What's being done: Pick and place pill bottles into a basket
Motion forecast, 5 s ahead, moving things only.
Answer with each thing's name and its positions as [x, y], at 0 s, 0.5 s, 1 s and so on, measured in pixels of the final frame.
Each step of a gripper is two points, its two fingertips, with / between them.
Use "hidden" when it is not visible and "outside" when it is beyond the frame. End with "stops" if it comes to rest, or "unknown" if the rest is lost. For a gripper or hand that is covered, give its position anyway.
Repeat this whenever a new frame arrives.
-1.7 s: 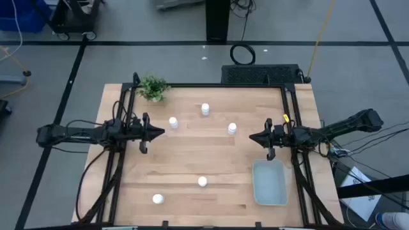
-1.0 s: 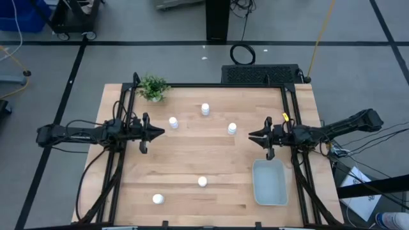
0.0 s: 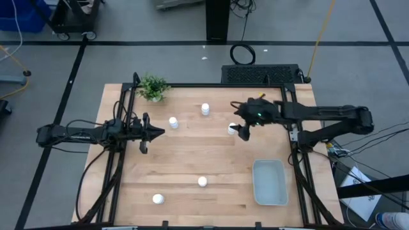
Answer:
white pill bottle: [232, 128] [232, 128] [232, 128] [232, 128] [232, 128] [232, 128] [231, 126] [233, 120] [240, 121] [245, 133] [250, 148]
robot's right gripper: [229, 126]/[233, 114] [228, 128]/[232, 117] [228, 131]/[232, 121] [230, 131]/[235, 121] [229, 132]/[233, 122] [230, 131]/[232, 125] [230, 130]/[232, 125] [230, 121]/[232, 115] [240, 120]/[242, 113] [248, 136]/[247, 128] [252, 154]/[250, 146]

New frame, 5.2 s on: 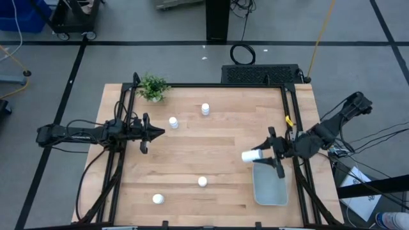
white pill bottle: [252, 155] [256, 164] [259, 169] hidden hidden [269, 190] stops
robot's right gripper: [253, 161]/[252, 153] [255, 173]/[254, 165] [264, 174]/[266, 167] [269, 185]/[272, 178] [271, 188]/[276, 183] [268, 190]/[273, 185] [267, 192]/[272, 187] [266, 195]/[272, 187] [266, 190]/[272, 181] [261, 180]/[266, 171] [243, 167]/[245, 154]

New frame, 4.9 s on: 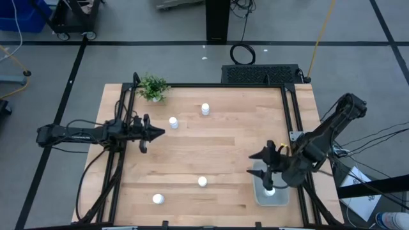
white pill bottle: [173, 123] [173, 123] [173, 123] [173, 123] [173, 123] hidden hidden [173, 123] [173, 123] [183, 123] [192, 124]
robot's left gripper: [166, 131]/[166, 132] [164, 126]/[164, 127] [162, 115]/[163, 119] [166, 107]/[171, 115] [170, 108]/[178, 116] [170, 112]/[178, 120] [169, 114]/[177, 122] [169, 117]/[177, 125] [170, 118]/[178, 126] [172, 120]/[176, 124] [187, 122]/[190, 127]
robot's right gripper: [246, 170]/[248, 157] [235, 159]/[236, 152] [233, 155]/[233, 155] [233, 155]/[233, 155] [233, 159]/[233, 159] [233, 159]/[233, 159] [233, 159]/[233, 159] [233, 159]/[233, 159] [233, 159]/[233, 159] [233, 159]/[233, 159] [247, 152]/[247, 152]

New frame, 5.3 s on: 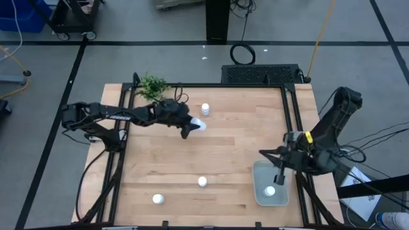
white pill bottle: [198, 124] [207, 128] [212, 135] [225, 144] [236, 152] [240, 158] [238, 164] [238, 168] [245, 153] [243, 159] [238, 166]
robot's left gripper: [198, 121]/[200, 127] [208, 125]/[208, 131] [213, 131]/[212, 138] [224, 140]/[224, 147] [238, 148]/[237, 156] [241, 154]/[240, 162] [240, 159]/[238, 167] [239, 163]/[237, 172] [247, 148]/[246, 157] [244, 157]/[242, 165] [240, 162]/[237, 170]
robot's right gripper: [260, 151]/[260, 151] [271, 144]/[271, 144] [271, 142]/[271, 142] [268, 143]/[268, 140] [266, 150]/[269, 138] [267, 161]/[268, 149] [257, 175]/[256, 163] [259, 177]/[257, 166] [282, 173]/[279, 158] [272, 171]/[271, 159] [252, 173]/[251, 163]

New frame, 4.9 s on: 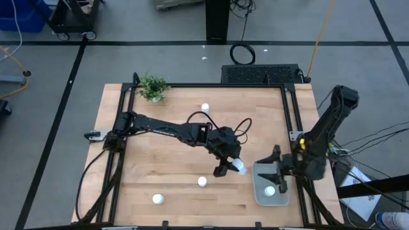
white pill bottle: [238, 166] [236, 167] [236, 169] [236, 169] [237, 169] [241, 169] [244, 167] [240, 164] [235, 161] [232, 159] [231, 159]
robot's left gripper: [240, 162]/[238, 170] [239, 162]/[237, 170] [239, 166]/[236, 174] [239, 166]/[236, 174] [239, 162]/[237, 172] [238, 162]/[235, 173] [231, 153]/[228, 164] [232, 152]/[230, 162] [232, 154]/[230, 164] [232, 154]/[230, 164] [237, 157]/[236, 167]
robot's right gripper: [257, 174]/[256, 162] [241, 176]/[241, 166] [236, 178]/[235, 167] [235, 177]/[234, 169] [235, 176]/[234, 169] [240, 176]/[239, 168] [240, 173]/[240, 165] [235, 169]/[235, 161] [230, 168]/[230, 160] [227, 166]/[227, 158] [226, 166]/[225, 158]

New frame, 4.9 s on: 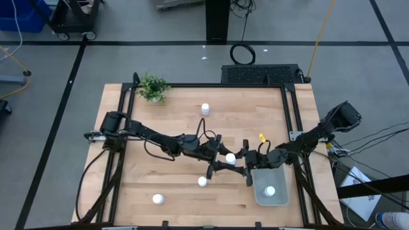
robot's right gripper: [226, 166]/[225, 158] [226, 165]/[226, 157] [226, 164]/[227, 156] [230, 169]/[230, 159] [241, 168]/[241, 157] [236, 168]/[236, 158] [231, 169]/[231, 160] [229, 167]/[229, 157] [228, 169]/[228, 160] [228, 167]/[228, 160] [233, 166]/[234, 159]

